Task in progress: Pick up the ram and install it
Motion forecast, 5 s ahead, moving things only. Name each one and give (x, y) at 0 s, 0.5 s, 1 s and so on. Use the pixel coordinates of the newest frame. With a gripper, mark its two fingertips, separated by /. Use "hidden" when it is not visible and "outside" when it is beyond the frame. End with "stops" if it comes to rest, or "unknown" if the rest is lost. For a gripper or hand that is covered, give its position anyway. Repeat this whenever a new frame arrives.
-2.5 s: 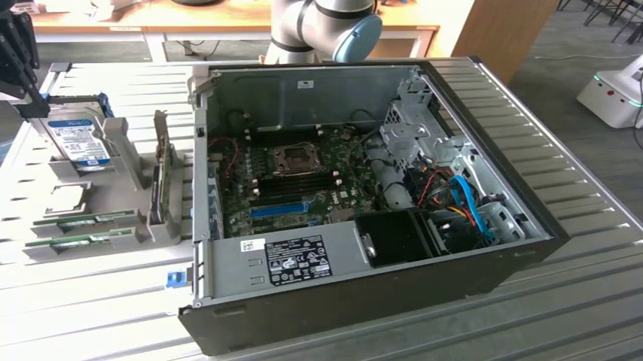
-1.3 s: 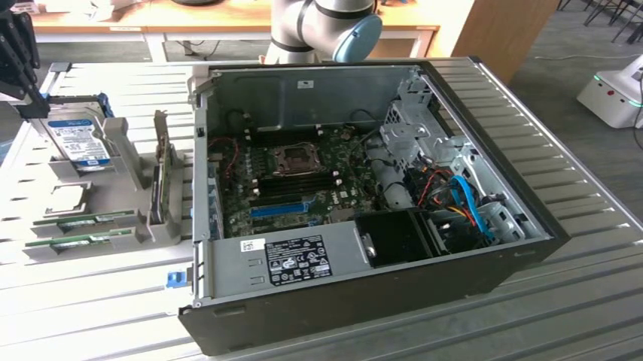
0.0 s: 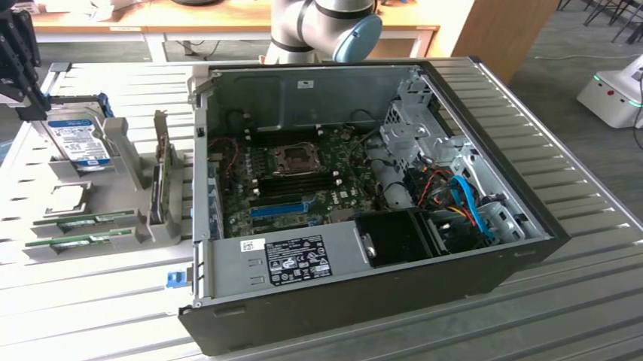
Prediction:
black robot gripper: (33, 120)/(35, 116) (33, 121)/(35, 117) (33, 122)/(34, 118) (34, 124)/(35, 120) (36, 128)/(37, 124) (40, 133)/(41, 129) (45, 140)/(45, 136) (48, 145)/(49, 141) (52, 150)/(53, 146) (55, 155)/(56, 151) (58, 159)/(59, 155)

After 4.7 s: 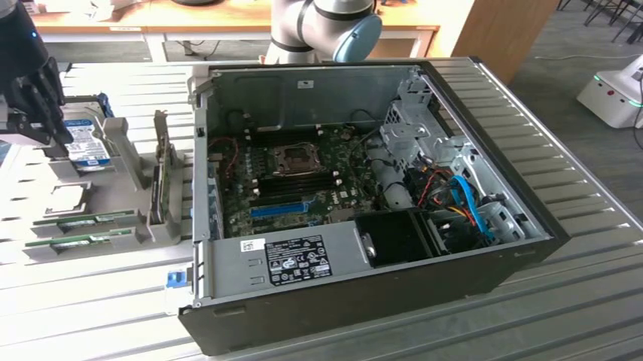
black robot gripper: (56, 156)/(57, 152) (59, 161)/(60, 157) (62, 166)/(63, 162) (65, 170)/(66, 166) (67, 173)/(68, 169) (70, 176)/(71, 172) (72, 179)/(73, 175) (72, 180)/(73, 176) (72, 180)/(73, 176) (72, 183)/(73, 179) (71, 186)/(72, 182)

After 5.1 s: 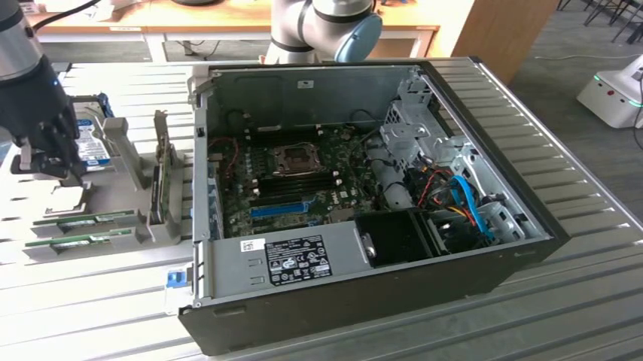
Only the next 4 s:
black robot gripper: (71, 187)/(72, 183) (71, 189)/(72, 185) (70, 192)/(71, 188) (69, 195)/(70, 191) (68, 199)/(69, 195) (67, 202)/(68, 198) (65, 206)/(66, 202) stops

